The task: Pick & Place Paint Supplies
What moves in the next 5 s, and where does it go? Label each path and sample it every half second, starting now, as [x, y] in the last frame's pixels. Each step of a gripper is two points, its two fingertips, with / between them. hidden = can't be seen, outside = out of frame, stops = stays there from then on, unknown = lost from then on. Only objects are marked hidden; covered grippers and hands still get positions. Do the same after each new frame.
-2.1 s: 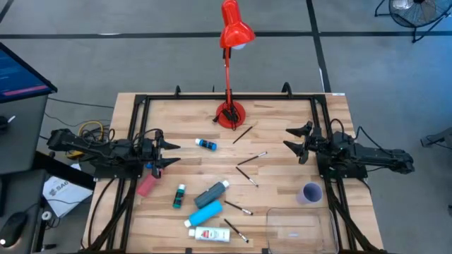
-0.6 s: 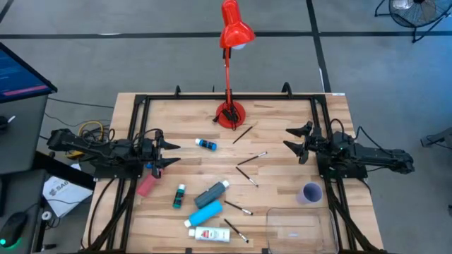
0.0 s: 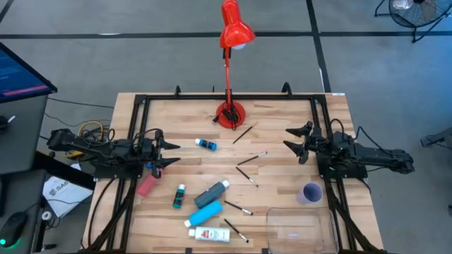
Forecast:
robot's left gripper: [181, 148]/[181, 157] [181, 148]/[181, 157] [181, 148]/[181, 157] [177, 139]/[177, 148] [163, 121]/[164, 132] [184, 114]/[186, 125] [181, 113]/[183, 124] [178, 114]/[179, 126] [178, 117]/[178, 129] [179, 123]/[177, 136] [182, 127]/[180, 139]
robot's right gripper: [283, 141]/[285, 130] [283, 141]/[285, 130] [283, 141]/[285, 130] [283, 141]/[285, 130] [283, 141]/[285, 130] [283, 141]/[285, 130] [283, 141]/[285, 130] [290, 132]/[292, 122] [308, 123]/[304, 113] [252, 131]/[255, 122] [224, 139]/[230, 129]

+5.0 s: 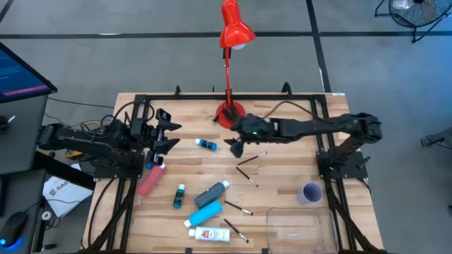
small light blue paint bottle: [206, 144] [206, 144] [206, 144] [207, 144] [206, 141] [206, 141] [207, 144] [202, 149] [221, 149] [240, 151] [241, 159]
robot's left gripper: [182, 127]/[180, 139] [184, 129]/[182, 141] [186, 134]/[183, 146] [186, 137]/[182, 149] [185, 136]/[182, 148] [185, 136]/[182, 148] [185, 136]/[182, 148] [186, 136]/[182, 149] [186, 137]/[183, 149] [215, 138]/[214, 149] [228, 153]/[226, 165]
robot's right gripper: [224, 139]/[230, 129] [215, 142]/[221, 132] [209, 146]/[214, 135] [209, 148]/[213, 137] [211, 148]/[215, 137] [211, 149]/[214, 139] [212, 150]/[213, 146] [208, 152]/[209, 148] [228, 151]/[229, 146] [243, 162]/[242, 156] [244, 167]/[244, 160]

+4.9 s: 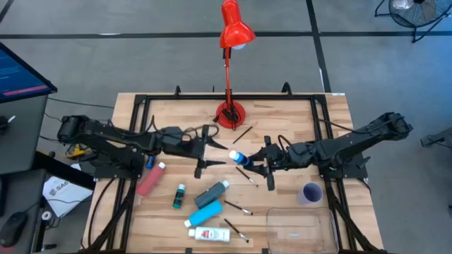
robot's left gripper: [228, 151]/[226, 163] [218, 138]/[221, 148] [206, 120]/[212, 128] [201, 111]/[208, 119] [207, 112]/[212, 119] [220, 122]/[216, 125] [223, 126]/[220, 129] [222, 124]/[221, 129] [220, 127]/[219, 137] [218, 142]/[215, 152] [221, 130]/[222, 137]

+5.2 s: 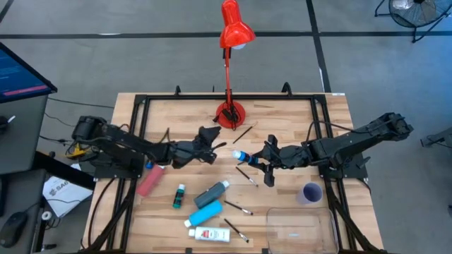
small light blue paint bottle: [245, 157] [244, 156] [244, 156] [244, 153] [244, 153] [240, 154] [236, 150] stops
robot's left gripper: [221, 127]/[220, 131] [217, 122]/[215, 126] [216, 120]/[215, 125] [216, 120]/[216, 125] [216, 120]/[216, 125] [216, 120]/[216, 125] [214, 119]/[215, 125] [214, 119]/[215, 125] [214, 119]/[215, 125] [214, 119]/[216, 126] [226, 140]/[227, 150]
robot's right gripper: [248, 163]/[249, 157] [248, 163]/[249, 157] [248, 163]/[249, 157] [248, 159]/[249, 153] [247, 159]/[248, 153] [241, 161]/[242, 154] [237, 155]/[239, 149] stops

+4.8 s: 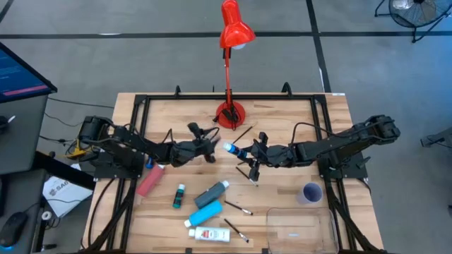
small light blue paint bottle: [234, 150] [233, 151] [232, 151] [232, 150] [231, 150] [232, 150] [232, 151] [232, 154] [232, 157] [232, 160] [232, 162]
robot's left gripper: [216, 128]/[221, 136] [222, 145]/[221, 155] [226, 145]/[224, 156] [231, 146]/[229, 156] [239, 148]/[236, 158] [239, 149]/[236, 159] [238, 152]/[237, 155] [238, 154]/[238, 157] [237, 158]/[236, 161] [236, 165]/[235, 167] [236, 165]/[235, 168]
robot's right gripper: [237, 156]/[239, 150] [235, 159]/[237, 153] [233, 158]/[234, 151] [233, 156]/[234, 150] [233, 156]/[234, 150] [233, 157]/[235, 150] [233, 157]/[235, 151] [238, 160]/[241, 149] [243, 160]/[246, 148] [234, 160]/[238, 148] [228, 164]/[232, 152]

